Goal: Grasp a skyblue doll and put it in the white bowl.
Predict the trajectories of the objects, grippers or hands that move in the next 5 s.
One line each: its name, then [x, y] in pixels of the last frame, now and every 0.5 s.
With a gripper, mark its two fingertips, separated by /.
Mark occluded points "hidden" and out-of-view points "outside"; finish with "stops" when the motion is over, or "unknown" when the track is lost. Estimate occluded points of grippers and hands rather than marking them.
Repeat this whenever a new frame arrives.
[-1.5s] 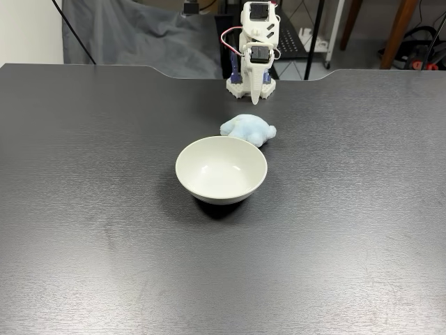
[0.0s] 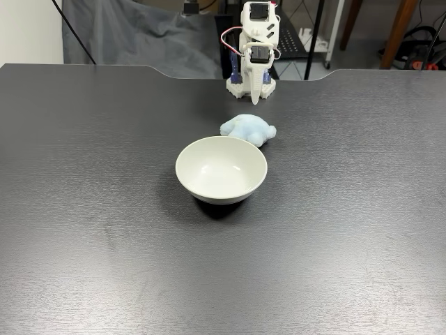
gripper: [255, 105]/[255, 105] [255, 105]/[255, 105] [255, 105]/[255, 105] [255, 105]/[255, 105] [259, 77]/[259, 77] [264, 35]/[264, 35] [265, 22]/[265, 22] [256, 71]/[256, 71] [246, 72]/[246, 72] [246, 88]/[249, 90] [246, 85]/[283, 103]

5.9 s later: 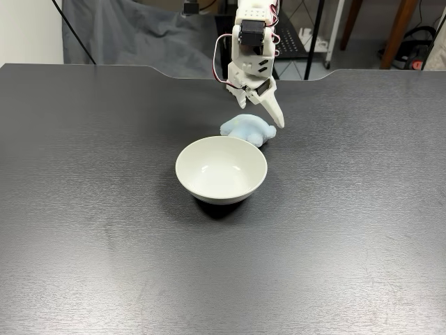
sky-blue plush doll: [247, 131] [247, 131] [247, 131] [247, 132] [244, 130] [241, 126] [238, 110] [241, 69] [231, 62] [222, 110] [210, 134]
gripper: [245, 106]/[280, 131] [243, 113]/[278, 138] [234, 112]/[265, 139] [235, 117]/[265, 145] [234, 125]/[264, 154] [234, 128]/[250, 143] [231, 116]/[242, 125] [234, 72]/[245, 76] [223, 78]/[236, 80] [215, 123]/[227, 127] [206, 142]/[215, 150]

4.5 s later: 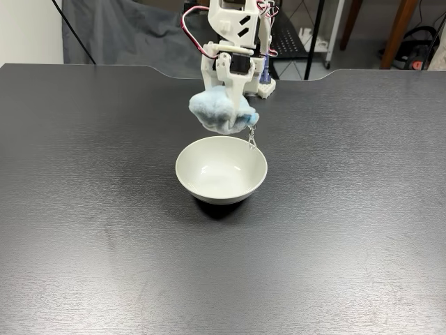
sky-blue plush doll: [222, 110] [210, 134] [206, 136] [208, 149] [213, 165] [215, 174] stops
gripper: [215, 123]/[227, 127] [206, 142]/[215, 150] [201, 147]/[209, 153] [206, 147]/[222, 158] [209, 142]/[239, 161] [238, 6]/outside outside outside [256, 43]/[256, 43] [253, 84]/[253, 84] [251, 104]/[251, 104]

